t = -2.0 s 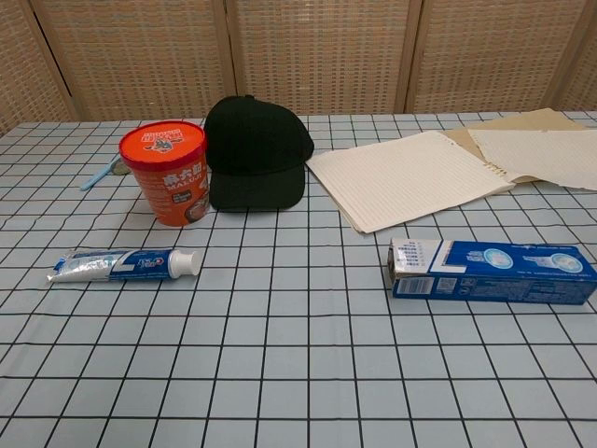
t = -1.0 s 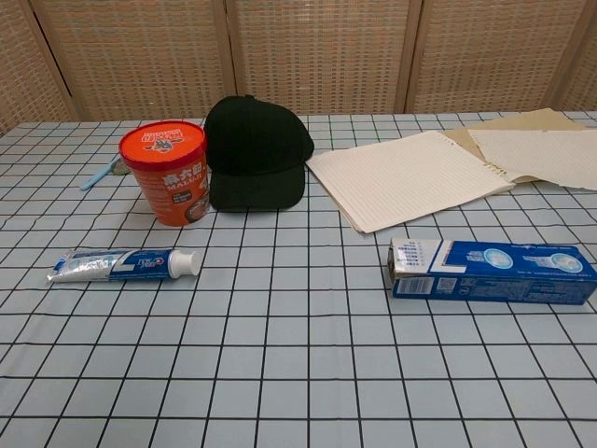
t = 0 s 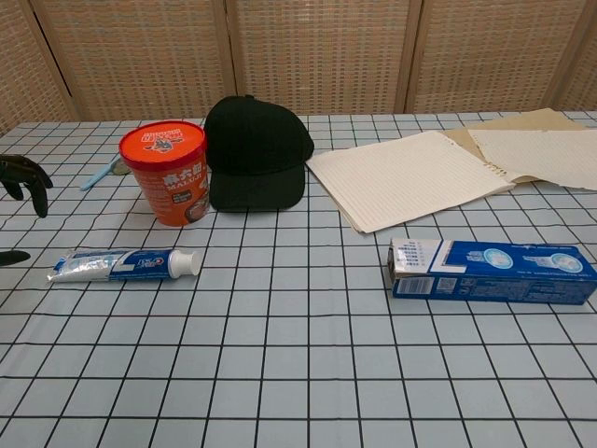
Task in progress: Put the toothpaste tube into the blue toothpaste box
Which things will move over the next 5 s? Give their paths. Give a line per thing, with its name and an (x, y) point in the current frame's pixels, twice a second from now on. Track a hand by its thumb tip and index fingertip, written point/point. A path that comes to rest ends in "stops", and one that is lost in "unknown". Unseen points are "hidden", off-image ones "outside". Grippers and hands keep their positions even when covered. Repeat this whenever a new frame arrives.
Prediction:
blue and white toothpaste tube: (125, 265) (125, 265) (125, 265) (125, 265) (126, 264) (131, 254) (132, 219) (115, 179) (92, 162) (83, 164) (86, 166)
left robot hand: (29, 256)/(43, 216) (69, 268)/(87, 228) (98, 276)/(116, 237) (103, 280)/(118, 245) (99, 286)/(114, 249) (112, 271)/(118, 243) (114, 238)/(113, 212) (95, 201)/(88, 172) (74, 185)/(60, 155) (65, 186)/(52, 158) (69, 188)/(57, 159)
right robot hand: outside outside outside outside outside outside outside outside (567, 299)/(521, 211) (524, 298)/(491, 227) (504, 297)/(492, 244)

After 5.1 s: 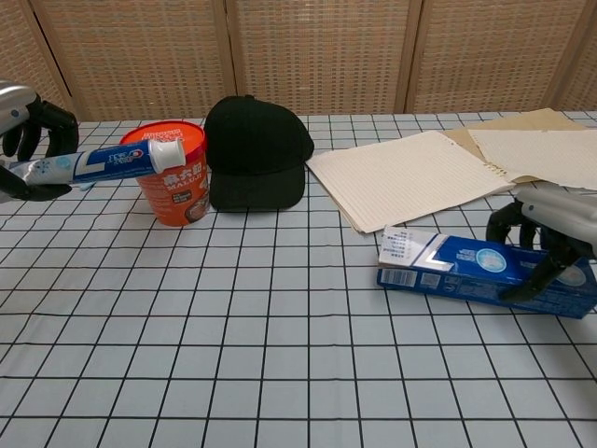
blue and white toothpaste tube: (87, 166) (97, 146) (119, 84) (171, 75) (225, 77) (265, 67) hidden hidden hidden hidden hidden
blue toothpaste box: (487, 273) (451, 217) (426, 156) (415, 135) (428, 122) (422, 113) (434, 71) (467, 46) (496, 111) (517, 221) (521, 272)
left robot hand: (70, 189)/(58, 160) (76, 164)/(73, 133) (96, 101)/(97, 68) (148, 88)/(150, 57) (200, 88)/(207, 57) (238, 78)/(247, 46) (282, 29)/(295, 17) (285, 14)/(314, 0) (199, 77)/(248, 13) (73, 166)/(140, 35) (0, 210)/(51, 90)
right robot hand: (500, 297)/(493, 247) (470, 246)/(461, 190) (446, 187)/(438, 130) (435, 164)/(429, 110) (446, 153)/(441, 98) (442, 145)/(437, 90) (451, 107)/(456, 54) (478, 81)/(489, 31) (506, 140)/(512, 91) (530, 244)/(527, 194) (553, 288)/(521, 208)

